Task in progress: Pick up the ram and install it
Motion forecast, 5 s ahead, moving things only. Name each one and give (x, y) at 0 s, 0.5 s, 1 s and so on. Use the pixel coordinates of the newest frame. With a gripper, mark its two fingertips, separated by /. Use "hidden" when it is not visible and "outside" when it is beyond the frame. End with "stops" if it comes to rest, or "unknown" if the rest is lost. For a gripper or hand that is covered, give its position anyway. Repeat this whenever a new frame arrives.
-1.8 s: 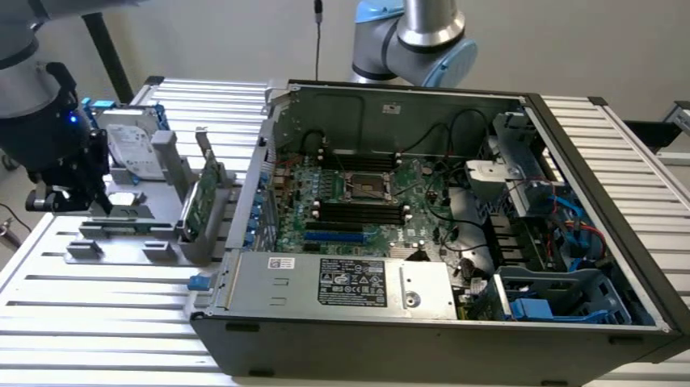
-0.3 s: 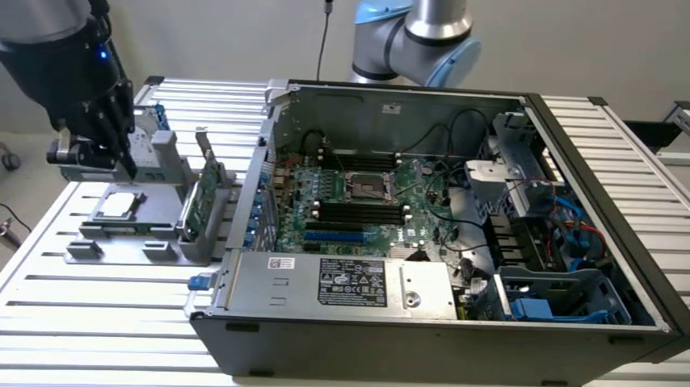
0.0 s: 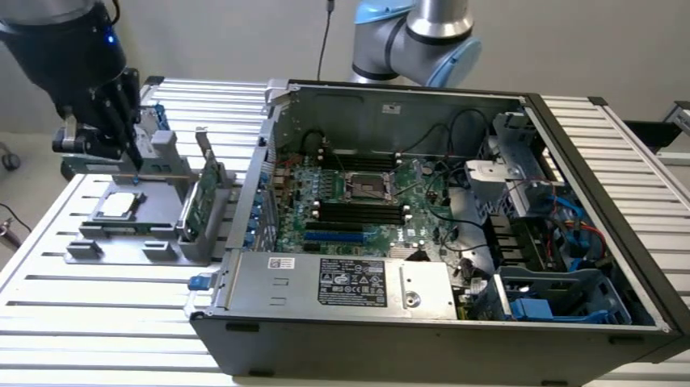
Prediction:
green RAM stick: (124, 166) (137, 155) (155, 150) (177, 148) (197, 148) (218, 147) (239, 147) (260, 147) (281, 146) (301, 146) (312, 139)
gripper: (132, 166)/(131, 168) (144, 153)/(143, 156) (162, 149)/(161, 152) (183, 148)/(182, 151) (203, 148)/(203, 150) (224, 148)/(224, 151) (245, 148)/(244, 151) (265, 149)/(265, 151) (286, 149)/(285, 151) (305, 147)/(305, 149) (317, 139)/(317, 142)

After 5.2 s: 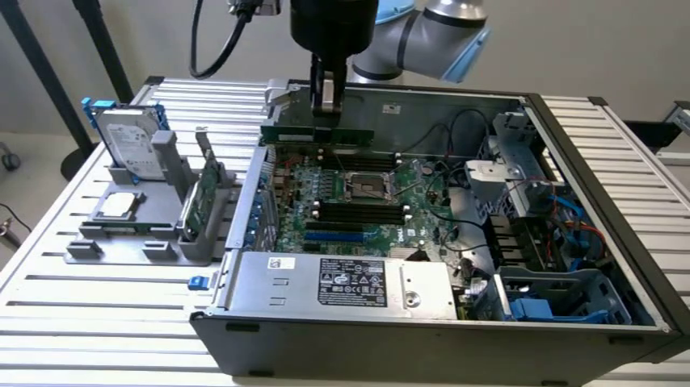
green RAM stick: (317, 135) (329, 132) (342, 131) (357, 133) (361, 139) (363, 142) (363, 145) (364, 148) (365, 151) (366, 154) (368, 156)
gripper: (321, 136)/(321, 139) (331, 131)/(331, 133) (345, 131)/(345, 133) (359, 134)/(360, 136) (364, 139)/(364, 142) (364, 144)/(365, 146) (365, 146)/(365, 148) (366, 149)/(366, 151) (367, 152)/(367, 154) (368, 154)/(368, 156) (370, 157)/(370, 159)

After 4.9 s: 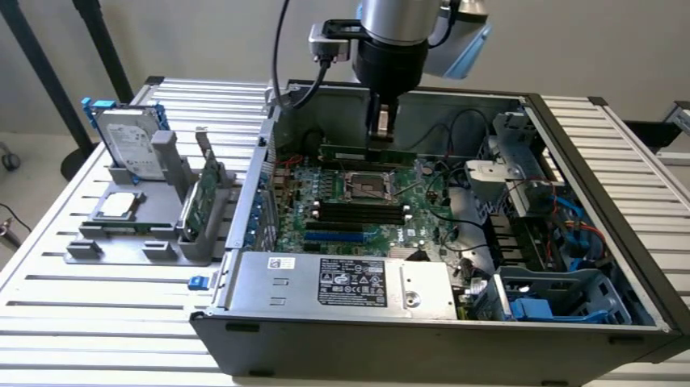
green RAM stick: (368, 156) (368, 158) (368, 159) (368, 159) (368, 160) (368, 164) (368, 170) (368, 175) (367, 181) (366, 186) (365, 191)
gripper: (370, 156)/(370, 158) (370, 159)/(370, 161) (370, 159)/(370, 161) (370, 159)/(370, 161) (370, 160)/(370, 162) (370, 164)/(370, 166) (369, 170)/(369, 172) (369, 175)/(369, 177) (368, 181)/(368, 183) (367, 186)/(367, 188) (367, 190)/(367, 192)

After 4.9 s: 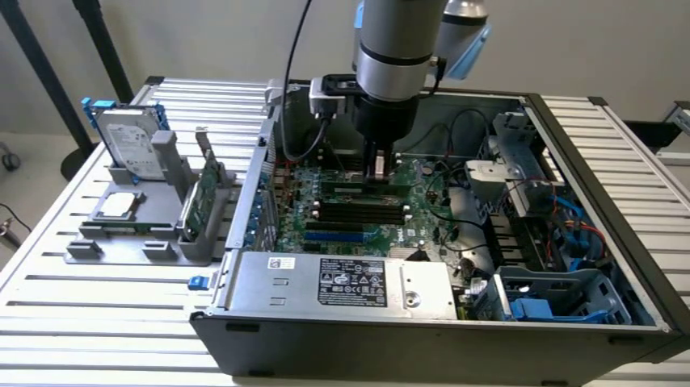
green RAM stick: (365, 190) (365, 193) (364, 197) (364, 200) (363, 202) (363, 203) stops
gripper: (367, 189)/(367, 191) (366, 193)/(366, 195) (366, 196)/(366, 198) (365, 199)/(365, 201) (365, 201)/(365, 203) (365, 202)/(365, 204) stops

